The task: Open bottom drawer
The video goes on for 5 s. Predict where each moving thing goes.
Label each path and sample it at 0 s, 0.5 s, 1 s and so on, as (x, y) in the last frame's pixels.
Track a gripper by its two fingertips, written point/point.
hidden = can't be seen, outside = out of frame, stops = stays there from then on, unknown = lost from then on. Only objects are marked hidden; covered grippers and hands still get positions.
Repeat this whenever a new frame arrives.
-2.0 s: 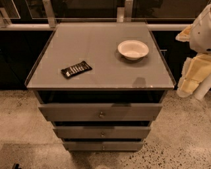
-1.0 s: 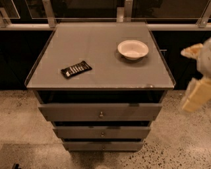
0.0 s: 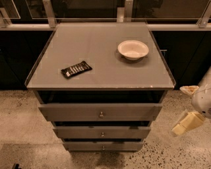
robot gripper with yellow fingers: (181, 88)/(173, 134) (185, 103)/(173, 146) (179, 124)/(166, 159) (170, 138)/(159, 164) (163, 144)/(157, 158) (159, 148)/(158, 152) (159, 148)/(158, 151) (153, 147)/(153, 149) (151, 147)/(150, 149) (149, 147)/(148, 149) (145, 147)/(144, 150)

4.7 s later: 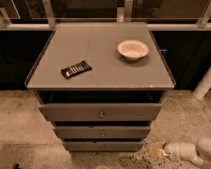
robot gripper with yellow fingers: (148, 147)/(147, 149) (144, 148)/(143, 150) (140, 149)/(139, 152) (137, 150)/(136, 152) (135, 150)/(135, 152) (131, 149)/(131, 151) (130, 148)/(129, 150) (128, 146)/(128, 149) (126, 145)/(126, 147) (125, 143)/(124, 144) (125, 141)/(125, 143)

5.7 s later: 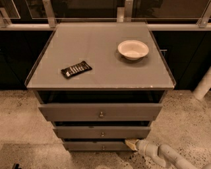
robot gripper with yellow fingers: (126, 140)/(125, 142) (124, 139)/(123, 141) (122, 139)/(122, 140) (121, 138)/(120, 140) (120, 139)/(120, 140) (119, 139)/(119, 141) (120, 141)/(120, 143) (121, 141)/(120, 143) (121, 142)/(121, 144) (120, 142)/(120, 144) (119, 143)/(119, 145)

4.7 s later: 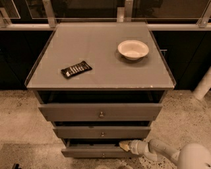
gray drawer with metal knob: (103, 149) (103, 149) (103, 150) (103, 152) (103, 154) stops
robot gripper with yellow fingers: (120, 142)/(119, 145) (119, 143)/(119, 146) (119, 145)/(119, 148) (121, 148)/(121, 151) (123, 154)/(123, 156) (125, 156)/(125, 158) (125, 157)/(125, 159) (127, 153)/(127, 156) (129, 149)/(129, 152) (133, 146)/(127, 154) (137, 143)/(124, 157)

